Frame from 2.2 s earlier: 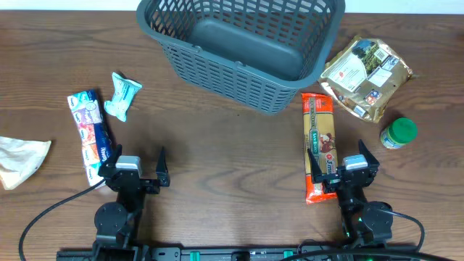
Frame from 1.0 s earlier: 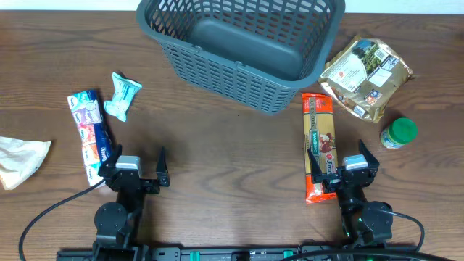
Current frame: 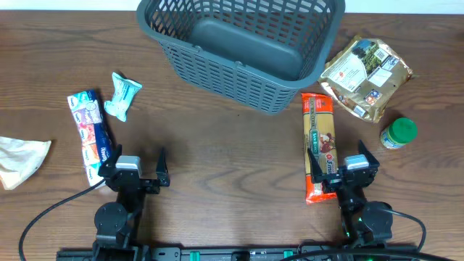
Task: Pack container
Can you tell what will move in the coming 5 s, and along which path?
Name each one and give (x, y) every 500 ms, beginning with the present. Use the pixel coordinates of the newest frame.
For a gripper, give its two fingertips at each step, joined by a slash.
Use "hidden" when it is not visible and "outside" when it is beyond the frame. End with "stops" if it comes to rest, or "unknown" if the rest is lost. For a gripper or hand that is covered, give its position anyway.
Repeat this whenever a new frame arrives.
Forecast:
grey plastic basket: (242, 46) (242, 46) (242, 46) (242, 46) (242, 46) (242, 46) (242, 46) (242, 46) (242, 46) (238, 47) (233, 47)
robot's left gripper: (122, 146)/(162, 148) (120, 146)/(158, 145) (108, 105)/(154, 102) (117, 108)/(161, 107) (137, 102)/(138, 102) (129, 34)/(130, 34) (164, 14)/(164, 14) (176, 21)/(177, 21) (176, 21)/(177, 21) (184, 32)/(184, 32) (182, 51)/(183, 51)
robot's right gripper: (314, 150)/(353, 143) (315, 148)/(351, 143) (320, 128)/(361, 124) (329, 98)/(347, 95) (338, 95)/(338, 95) (323, 77)/(323, 77) (281, 106)/(281, 106) (277, 108)/(277, 108) (265, 107)/(265, 107) (266, 106)/(266, 106) (270, 100)/(270, 100)

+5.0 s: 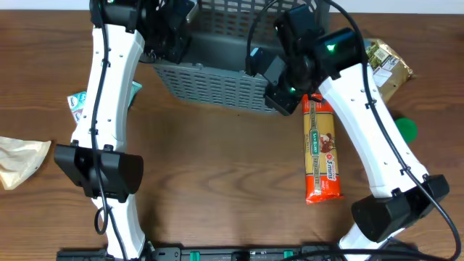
robot's left gripper: (182, 51)/(183, 51) (181, 57)/(182, 57) (181, 59)/(181, 59) (177, 53)/(186, 57) (160, 24)/(188, 37) (81, 58)/(137, 66) (53, 70)/(113, 66) (45, 71)/(105, 64) (3, 75)/(63, 58) (11, 71)/(69, 57) (11, 71)/(69, 57)
robot's right gripper: (270, 100)/(270, 100) (273, 99)/(273, 99) (274, 99)/(274, 99) (275, 101)/(275, 101) (264, 107)/(269, 100) (316, 62)/(369, 48) (442, 36)/outside (404, 77)/(423, 107) (399, 77)/(418, 104) (378, 77)/(398, 101) (360, 78)/(375, 93)

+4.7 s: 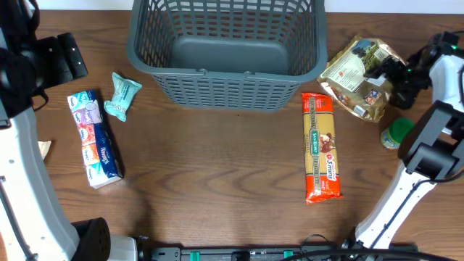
gold foil bag: (365, 78) (355, 72) (373, 55) (389, 33) (299, 23) (233, 35) (235, 46) (240, 54) stops
robot's left gripper: (11, 71)/(69, 57) (11, 71)/(69, 57) (10, 70)/(69, 58) (10, 70)/(69, 59) (12, 72)/(71, 61) (16, 71)/(74, 61) (17, 71)/(75, 61) (18, 72)/(76, 61) (18, 72)/(76, 61) (9, 76)/(67, 64) outside/(54, 73)
robot's right gripper: (367, 77)/(387, 100) (364, 82)/(365, 83) (366, 87)/(366, 87) (446, 22)/(446, 22) (304, 7)/(304, 7) (255, 22)/(255, 22) (247, 61)/(254, 50) (255, 31)/(289, 2) (362, 73)/(415, 77) (336, 112)/(378, 117) (315, 126)/(350, 131)

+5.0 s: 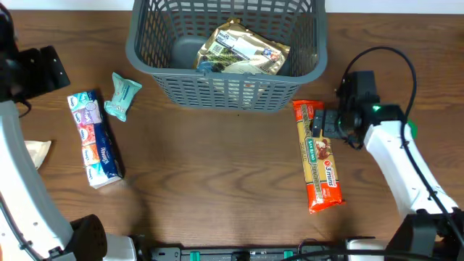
orange spaghetti packet: (318, 156) (318, 156) (318, 156) (318, 154) (340, 109) (364, 43) (318, 16) (288, 43) (258, 69) (228, 96) (228, 96)
robot's left gripper: outside/(54, 73) (15, 97)/(65, 82) (15, 96)/(65, 82) (14, 96)/(65, 81) (15, 96)/(65, 81) (16, 95)/(66, 81) (16, 95)/(66, 81) (16, 95)/(66, 81) (17, 95)/(67, 80) (18, 95)/(68, 80) (21, 94)/(70, 79)
robot's right gripper: (315, 126)/(350, 131) (302, 130)/(334, 134) (298, 142)/(329, 144) (316, 146)/(318, 146) (326, 122)/(327, 123) (368, 19)/(368, 19) outside (227, 34)/(227, 33) (219, 79)/(229, 48) (246, 26)/outside (463, 62)/outside

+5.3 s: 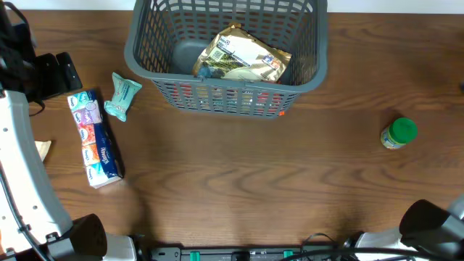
green-lidded jar: (398, 133) (398, 133) (398, 133) (398, 134) (394, 125) (389, 111) (345, 4) (267, 39) (259, 58) (252, 70) (251, 70)
robot's left gripper: (21, 93)/(70, 78) (21, 94)/(71, 80) (21, 95)/(71, 80) (21, 95)/(71, 80) (22, 95)/(71, 80) (22, 95)/(71, 80) (22, 95)/(71, 80) (22, 95)/(72, 80) (25, 96)/(74, 81) (41, 80)/(96, 78) (73, 68)/(117, 74)
robot's right gripper: outside (409, 113)/(432, 144) (393, 116)/(415, 144) (386, 124)/(406, 148) (391, 130)/(402, 144) (384, 100)/(398, 111) (333, 0)/outside (267, 24)/(281, 11) (258, 55)/(285, 32) (341, 2)/outside (402, 26)/(461, 30)

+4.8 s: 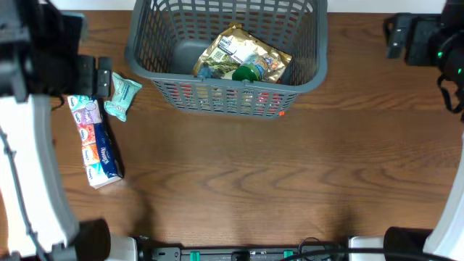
small teal packet: (123, 96) (123, 96) (123, 96) (123, 96) (122, 97) (120, 96) (124, 77) (151, 25) (182, 13) (200, 54) (191, 58)
robot's left gripper: (60, 70)/(109, 76) (83, 71)/(122, 77) (100, 93)/(133, 97) (105, 93)/(135, 97) (108, 98)/(138, 102) (115, 105)/(129, 106) (104, 78)/(107, 78) (114, 14)/(118, 15) (179, 4)/(182, 6) (185, 41)/(200, 57) outside/(180, 20)
robot's right gripper: (395, 25)/(455, 26) (405, 21)/outside (410, 9)/outside (410, 10)/outside (408, 14)/outside (405, 21)/outside (404, 25)/(463, 30) (448, 24)/outside outside stops

